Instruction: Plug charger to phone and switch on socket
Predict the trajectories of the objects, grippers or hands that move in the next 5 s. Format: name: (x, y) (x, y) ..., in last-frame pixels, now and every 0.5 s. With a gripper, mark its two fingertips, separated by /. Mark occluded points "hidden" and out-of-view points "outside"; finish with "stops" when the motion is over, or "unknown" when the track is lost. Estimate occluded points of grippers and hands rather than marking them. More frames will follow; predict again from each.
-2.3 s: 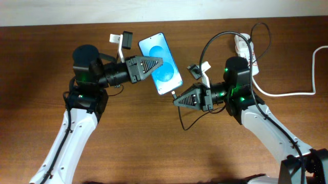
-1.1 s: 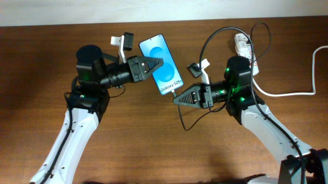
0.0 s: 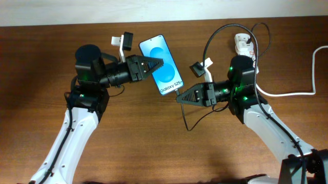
blue-screen Galaxy phone: (161, 65) (159, 63) (159, 63) (161, 64) (163, 64) (136, 60) (137, 64) (141, 62) (144, 61) stops
black charger cable: (220, 108) (220, 108) (220, 108) (220, 108) (220, 108) (219, 101) (237, 106) (222, 105) (210, 104) stops
robot's left gripper: (162, 62)/(162, 62) (160, 60)/(161, 60) (160, 60)/(160, 60) (163, 61)/(163, 61) (164, 60)/(164, 60) (137, 58)/(137, 58) (138, 61)/(138, 61) (141, 59)/(141, 59) (145, 58)/(145, 58) stops
robot's right gripper: (178, 99)/(178, 99) (177, 100)/(177, 100) (177, 100)/(177, 100) (177, 100)/(177, 100) (177, 100)/(177, 100) (177, 76)/(177, 76) (191, 79)/(191, 79) (169, 106)/(169, 106) (158, 102)/(158, 102) (158, 102)/(158, 102) (162, 100)/(162, 100)

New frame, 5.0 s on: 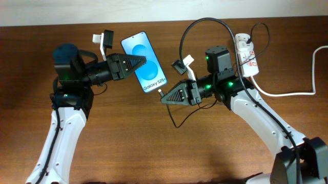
blue-screen Galaxy phone: (144, 62) (144, 62) (144, 62) (143, 61) (142, 60) (142, 57) (133, 58) stops
black charger cable: (212, 104) (212, 104) (212, 104) (211, 103) (210, 102) (209, 98) (210, 101) (208, 101) stops
robot's left gripper: (145, 59)/(145, 59) (145, 59)/(145, 59) (144, 59)/(144, 59) (144, 59)/(144, 59) (143, 57)/(143, 57) (141, 53)/(142, 53) (136, 56)/(136, 56) stops
robot's right gripper: (162, 100)/(162, 100) (162, 100)/(162, 100) (158, 99)/(158, 99) (158, 99)/(158, 99) (157, 96)/(157, 96) (155, 90)/(155, 90) (156, 92)/(156, 92) (151, 96)/(151, 96) (151, 95)/(151, 95) (150, 96)/(150, 96) (150, 98)/(150, 98)

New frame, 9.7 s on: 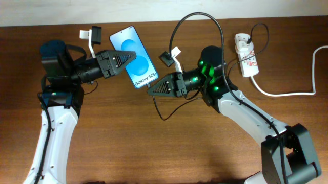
blue-screen Galaxy phone: (134, 57) (137, 59) (140, 61) (144, 64) (140, 77) (125, 83) (136, 92) (147, 90) (150, 93) (148, 95) (145, 96)
black charger cable: (204, 98) (205, 99) (206, 99) (208, 100) (209, 102) (208, 103) (213, 106) (212, 108) (211, 110) stops
robot's left gripper: (136, 56)/(136, 56) (139, 61)/(140, 61) (143, 61)/(143, 61) (145, 62)/(145, 62) (152, 77)/(152, 77) (117, 86)/(117, 86) (137, 88)/(138, 88) (148, 85)/(148, 85) (149, 92)/(151, 91) (146, 95)/(150, 94) (143, 96)/(147, 94)
robot's right gripper: (149, 90)/(149, 90) (150, 95)/(150, 95) (153, 93)/(153, 93) (154, 94)/(154, 94) (152, 84)/(151, 83) (162, 73)/(167, 74) (195, 82)/(206, 85) (198, 96)/(218, 100) (203, 119)/(225, 124) stops

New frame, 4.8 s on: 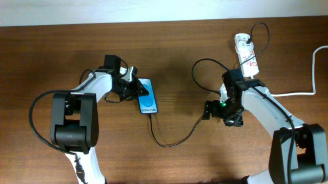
blue-screen Galaxy phone: (147, 96) (142, 97) (140, 97) (135, 97) (138, 97) stops
robot's left gripper: (145, 95)/(148, 93) (140, 98)/(144, 96) (138, 98)/(142, 96) (130, 98)/(139, 95) (131, 98)/(140, 94) (133, 99)/(142, 94) (132, 99)/(144, 94) (131, 97)/(148, 90) (124, 105)/(144, 97) (87, 134)/(116, 126) (61, 179)/(94, 169)

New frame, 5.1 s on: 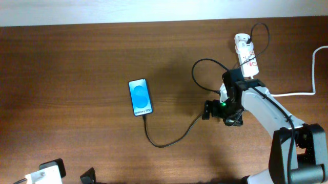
robot's right gripper: (203, 118)/(225, 123) (200, 129)/(221, 136) (232, 119)/(258, 130) (251, 96)/(279, 111) (272, 75)/(280, 84) (265, 64)/(265, 64) (261, 56)/(261, 56) (249, 52)/(249, 52) (251, 48)/(251, 48) (254, 53)/(254, 53) (251, 52)/(251, 52)

